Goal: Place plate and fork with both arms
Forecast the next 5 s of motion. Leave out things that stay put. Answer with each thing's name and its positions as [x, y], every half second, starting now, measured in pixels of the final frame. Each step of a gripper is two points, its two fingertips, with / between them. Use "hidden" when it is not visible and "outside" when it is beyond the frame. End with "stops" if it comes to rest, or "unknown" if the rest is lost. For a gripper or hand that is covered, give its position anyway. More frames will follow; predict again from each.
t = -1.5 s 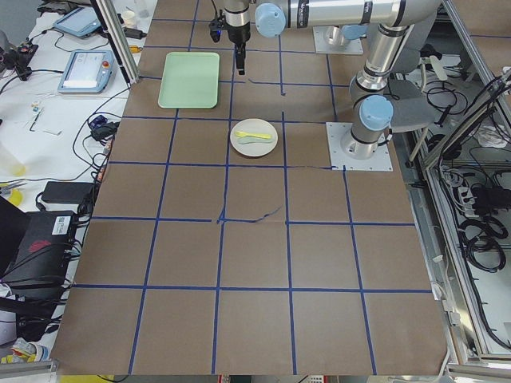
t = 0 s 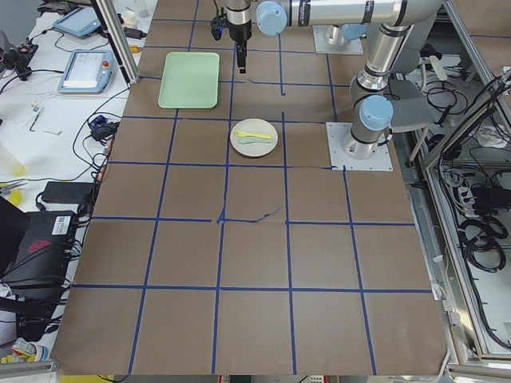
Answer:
white round plate: [254, 137] [254, 137] [254, 137] [254, 137] [254, 137] [254, 137] [254, 137] [254, 137] [254, 137] [251, 135] [239, 122]
yellow plastic fork: [253, 135] [253, 135] [253, 135] [253, 135] [253, 135] [253, 135] [253, 135] [253, 135] [253, 135] [251, 133] [238, 121]
pale green spoon: [255, 141] [255, 141] [255, 141] [255, 141] [255, 141] [255, 141] [255, 141] [255, 141] [255, 141] [252, 139] [240, 125]
robot's left gripper: [243, 74]/[243, 58] [244, 73]/[244, 58] [243, 73]/[244, 57] [239, 78]/[239, 62] [235, 108]/[231, 90] [244, 144]/[241, 126] [249, 161]/[249, 143] [251, 163]/[252, 149] [252, 161]/[253, 154] [252, 157]/[252, 156] [239, 143]/[239, 142]

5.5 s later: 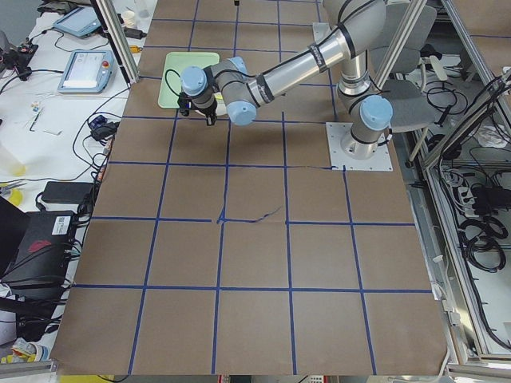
white round plate: [218, 100] [198, 78] stops
yellow plastic fork: [217, 97] hidden hidden hidden hidden hidden [196, 76] stops
pale green spoon: [219, 102] hidden hidden hidden hidden hidden [198, 81] stops
robot's left gripper: [215, 118]/[215, 117] [195, 95]/[195, 95] [195, 93]/[195, 92] [195, 92]/[195, 91] [191, 94]/[193, 83] [196, 98]/[199, 81] [200, 94]/[202, 77] [202, 95]/[204, 78] [206, 99]/[208, 82] stops
robot's right gripper: [237, 6]/outside [236, 6]/outside [236, 5]/outside [235, 5]/outside [226, 7]/outside [208, 23]/[210, 12] [196, 44]/[197, 34] [193, 62]/[193, 55] [195, 72]/[195, 66] [196, 76]/[196, 70] [197, 79]/[197, 73]

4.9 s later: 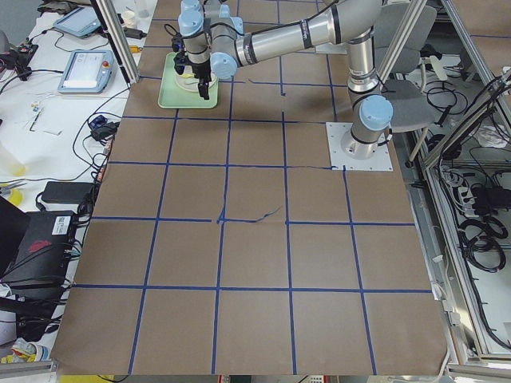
yellow plastic fork: [196, 76] [196, 76] [196, 76] hidden hidden hidden [193, 59] stops
robot's left gripper: [207, 100]/[209, 83] [207, 100]/[209, 83] [207, 100]/[209, 83] [206, 100]/[208, 83] [206, 100]/[208, 83] [207, 100]/[209, 83] [208, 101]/[209, 84] [208, 100]/[210, 83] [216, 90]/[217, 73] [230, 85]/[229, 70] [237, 84]/[236, 69]
robot's right gripper: [197, 78]/[197, 73] [197, 78]/[198, 76] [196, 76]/[197, 74] [191, 61]/[191, 59] [195, 53]/[195, 51] [195, 60]/[195, 58] [195, 61]/[195, 59] [195, 60]/[196, 54] [206, 38]/[206, 27] [226, 12]/[225, 1] [235, 3]/outside

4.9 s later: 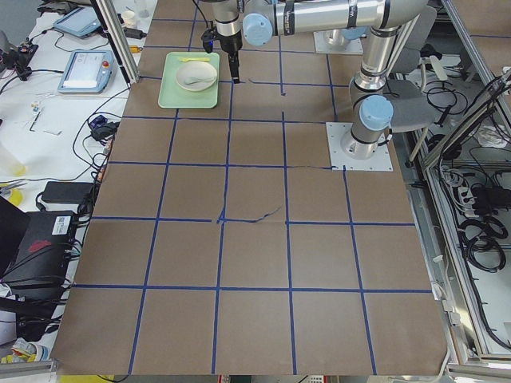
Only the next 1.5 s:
robot's left gripper: [237, 84]/[236, 69] [242, 80]/[241, 65] [244, 77]/[243, 62] [244, 76]/[243, 62]

